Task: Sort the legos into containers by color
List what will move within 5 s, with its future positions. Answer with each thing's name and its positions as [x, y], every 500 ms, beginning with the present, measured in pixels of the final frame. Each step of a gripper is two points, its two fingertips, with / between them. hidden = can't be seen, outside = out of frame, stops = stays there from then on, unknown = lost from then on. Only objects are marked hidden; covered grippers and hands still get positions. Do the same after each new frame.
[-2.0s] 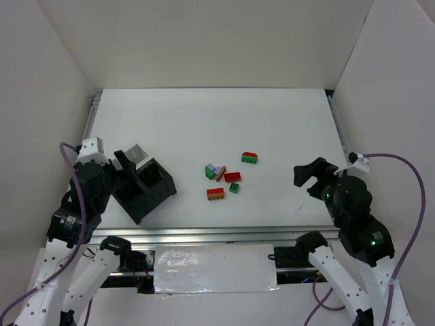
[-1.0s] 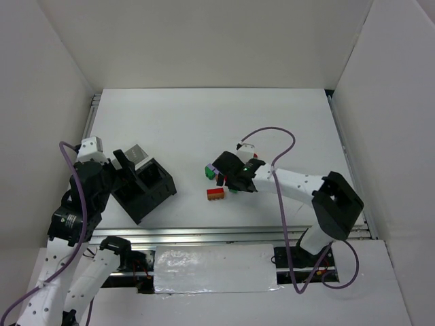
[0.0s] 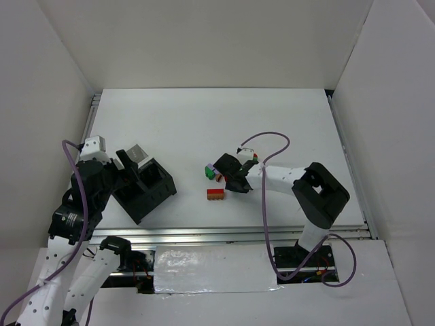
red lego brick: [232, 177] hidden hidden hidden hidden [232, 177] [232, 177] hidden hidden hidden [126, 197]
robot's left gripper: [111, 170]/[136, 163] [102, 171]/[127, 162] [91, 176]/[116, 164] [90, 176]/[115, 164] [91, 176]/[116, 164] [95, 174]/[120, 163] [98, 173]/[123, 163] [99, 173]/[124, 163] [81, 181]/[104, 165] [66, 192]/[87, 171] [65, 193]/[86, 171]
robot's right gripper: [233, 186]/[241, 187] [183, 162]/[192, 162] [151, 170]/[161, 168] [149, 173]/[170, 166] [204, 183]/[227, 179] [224, 175]/[245, 172] [226, 182]/[241, 178] [228, 177]/[243, 174] [166, 170]/[184, 164] [121, 197]/[137, 186] [118, 201]/[138, 186]

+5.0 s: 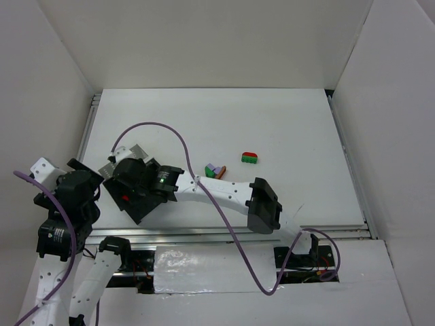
red lego brick: [126, 197] [136, 196] [136, 196] [136, 196] [136, 196] [136, 196] hidden hidden hidden hidden [136, 196]
red lego brick: hidden [215, 192] [215, 192] hidden hidden hidden [213, 185] [213, 185] [213, 184] [211, 184] [211, 193]
robot's left gripper: [65, 193]/[86, 171] [73, 184]/[95, 165] [81, 178]/[105, 162] [83, 176]/[107, 161] [84, 177]/[108, 162] [107, 167]/[131, 158] [183, 171]/[200, 174] [206, 184]/[218, 188] [214, 188]/[220, 190] [210, 180]/[215, 184] [214, 193]/[214, 201]
robot's right gripper: [118, 201]/[138, 186] [175, 180]/[200, 172] [208, 188]/[230, 186] [204, 195]/[225, 192] [207, 196]/[223, 194] [207, 197]/[222, 192] [198, 201]/[212, 188] [205, 195]/[219, 182] [203, 199]/[222, 181] [225, 201]/[238, 182] [223, 201]/[227, 185]

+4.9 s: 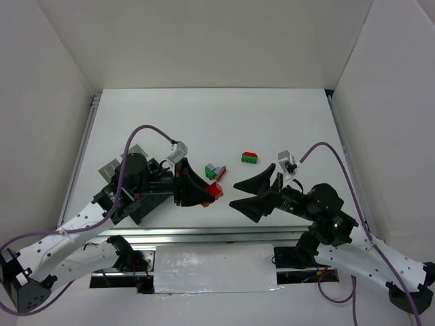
red lego brick: [211, 192] [210, 196] [210, 196] [211, 199] [189, 168] hidden hidden [131, 196] [129, 197] stops
brown lego plate: [213, 198] [211, 201] [211, 201] [212, 204] [221, 195] [225, 170] [226, 160] [219, 158] [195, 163] [153, 154] [133, 152]
robot's left gripper: [213, 191]/[214, 198] [212, 195]/[212, 203] [212, 194]/[212, 203] [212, 197]/[212, 205] [192, 170]/[198, 175] [116, 181]/[125, 175] [120, 187]/[129, 181] [114, 195]/[132, 182] [106, 179]/[130, 166] [88, 184]/[111, 168] [94, 180]/[117, 166]
robot's right gripper: [228, 201]/[233, 184] [218, 199]/[219, 190] [216, 201]/[216, 192] [217, 203]/[218, 196] [224, 196]/[227, 189] [229, 168]/[236, 165] [233, 153]/[240, 152] [225, 154]/[231, 154] [200, 157]/[206, 156] [151, 148]/[158, 146] [131, 146]/[138, 143]

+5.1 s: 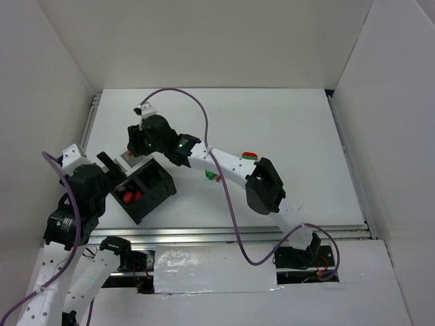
brown lego plate: [221, 174] [221, 174] [221, 174] [221, 174] [221, 174] hidden hidden hidden [211, 168] [207, 171] [204, 172]
lavender lego brick: hidden hidden hidden [217, 170] hidden hidden [215, 169] [214, 168] [208, 170] [203, 175] [199, 176]
robot's left gripper: [94, 180]/[117, 166] [93, 180]/[117, 166] [103, 176]/[127, 165] [108, 173]/[132, 164] [110, 173]/[134, 165] [110, 173]/[134, 165] [110, 173]/[134, 165] [119, 171]/[142, 164] [162, 169]/[177, 164] [186, 174]/[200, 172] [194, 173]/[201, 173]
robot's right gripper: [129, 147]/[139, 143] [148, 157]/[169, 149] [215, 167]/[234, 163] [218, 168]/[230, 167] [214, 175]/[223, 175] [217, 179]/[225, 179] [218, 178]/[221, 178] [222, 179]/[225, 179] [209, 180]/[213, 179] [202, 184]/[205, 183] [200, 186]/[203, 185]

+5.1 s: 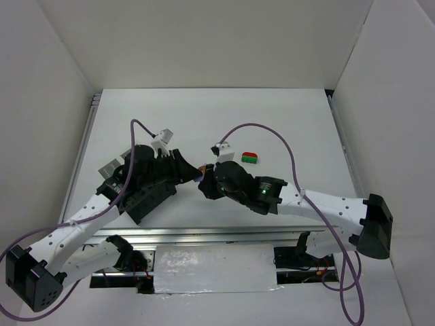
brown lego plate: [203, 172] [199, 172] [210, 169] [208, 172] [206, 176] [186, 168] [144, 146] [137, 146] [137, 147] [137, 147] hidden
lavender lego brick: [198, 177] [190, 174] hidden hidden [111, 173] hidden hidden hidden hidden hidden hidden
robot's left gripper: [195, 173]/[201, 172] [187, 169]/[194, 169] [129, 158]/[139, 154] [94, 167]/[103, 160] [93, 171]/[110, 158] [90, 169]/[113, 154] [80, 181]/[102, 163] stops
robot's right gripper: [200, 185]/[203, 185] [197, 182]/[200, 181] [208, 179]/[211, 178] [206, 183]/[209, 182] [205, 186]/[208, 185] [190, 182]/[193, 181] [144, 159]/[147, 158] [138, 159]/[140, 158] [137, 159]/[140, 158] [138, 160]/[141, 158] [134, 162]/[141, 159]

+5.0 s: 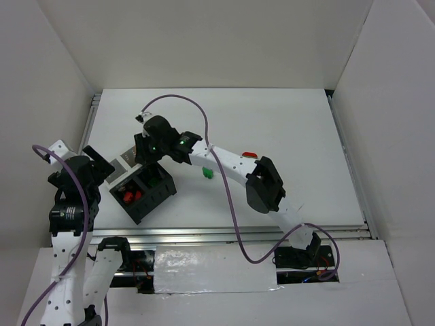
green and lavender lego stack: [208, 171] [208, 171] [208, 171] [208, 171] [208, 171] hidden [196, 177] [193, 202] stops
robot's left gripper: [80, 178]/[102, 161] [80, 178]/[102, 161] [81, 177]/[103, 160] [85, 176]/[107, 159] [86, 175]/[108, 159] [87, 174]/[110, 159] [109, 164]/[131, 155] [176, 169]/[192, 166] [189, 183]/[200, 182] [197, 187]/[202, 187] [200, 189]/[207, 189]
robot's right gripper: [135, 162]/[141, 159] [133, 163]/[148, 157] [198, 158]/[215, 154] [207, 172]/[218, 168] [206, 177]/[213, 174] [203, 175]/[207, 173] [201, 184]/[204, 181] [194, 213]/[195, 208] [200, 215]/[201, 210] [201, 208]/[203, 203] [199, 210]/[201, 205]

